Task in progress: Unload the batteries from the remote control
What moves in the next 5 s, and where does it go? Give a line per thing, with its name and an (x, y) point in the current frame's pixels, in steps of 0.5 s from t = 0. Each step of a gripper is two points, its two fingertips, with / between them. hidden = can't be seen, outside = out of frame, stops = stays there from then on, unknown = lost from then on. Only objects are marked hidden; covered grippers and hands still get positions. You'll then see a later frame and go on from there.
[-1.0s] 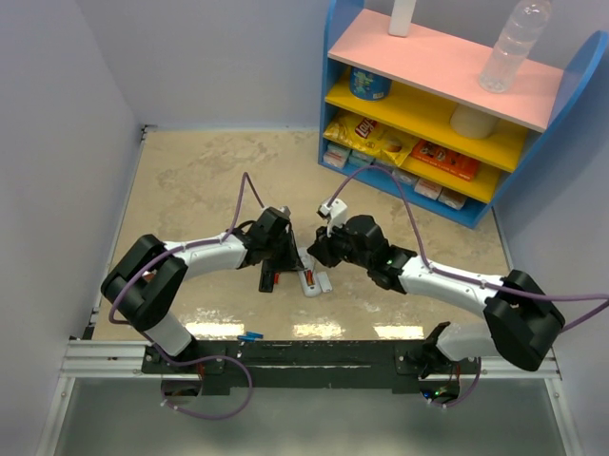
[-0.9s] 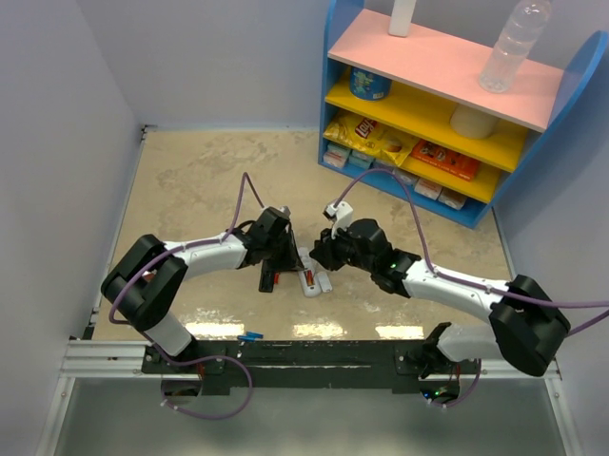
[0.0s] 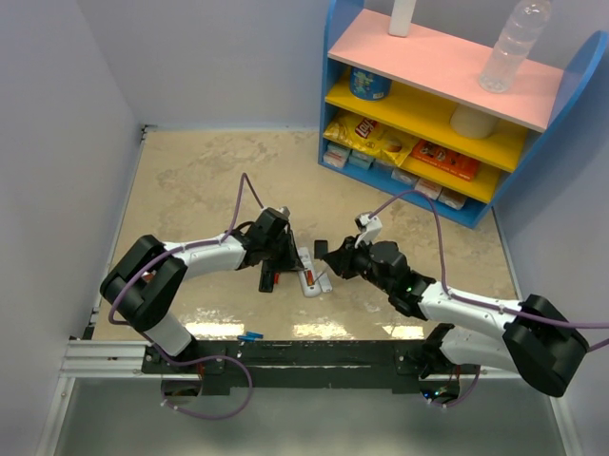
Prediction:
red-orange battery: (309, 277) (309, 277) (309, 277) (309, 277) (308, 277) (307, 278) (308, 278) (308, 278) (307, 279) (302, 281) (291, 287)

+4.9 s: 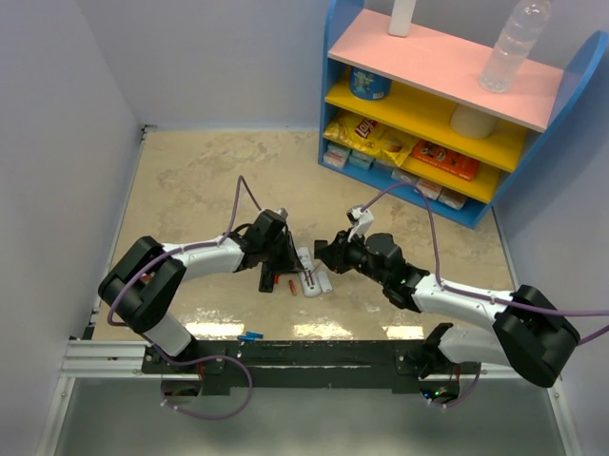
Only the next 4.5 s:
red-orange battery: (292, 287) (284, 291) (275, 294) hidden hidden hidden (273, 295) stops
blue battery: (245, 338) (245, 338) (245, 338) (245, 338) (249, 332) (254, 322) stops
blue battery: (255, 334) (255, 334) (255, 334) (255, 334) (256, 331) (267, 321) (277, 315) stops
thin clear-handled screwdriver: (323, 260) (304, 281) (286, 302) (261, 321) (256, 315) (263, 298) (288, 275) (334, 262) (353, 262) (350, 263)
robot's left gripper: (298, 270)/(303, 269) (297, 269)/(303, 268) (267, 228)/(276, 225) (233, 235)/(241, 232) (235, 242)/(244, 238) (235, 248)/(243, 245) (232, 246)/(240, 242) stops
robot's right gripper: (316, 251)/(319, 250) (313, 252)/(316, 251) (288, 281)/(289, 279) (242, 320)/(243, 318) (243, 313)/(245, 311) (251, 292)/(254, 289) (279, 268)/(282, 266) (331, 248)/(334, 247) (347, 247)/(350, 247) (343, 245)/(350, 244)

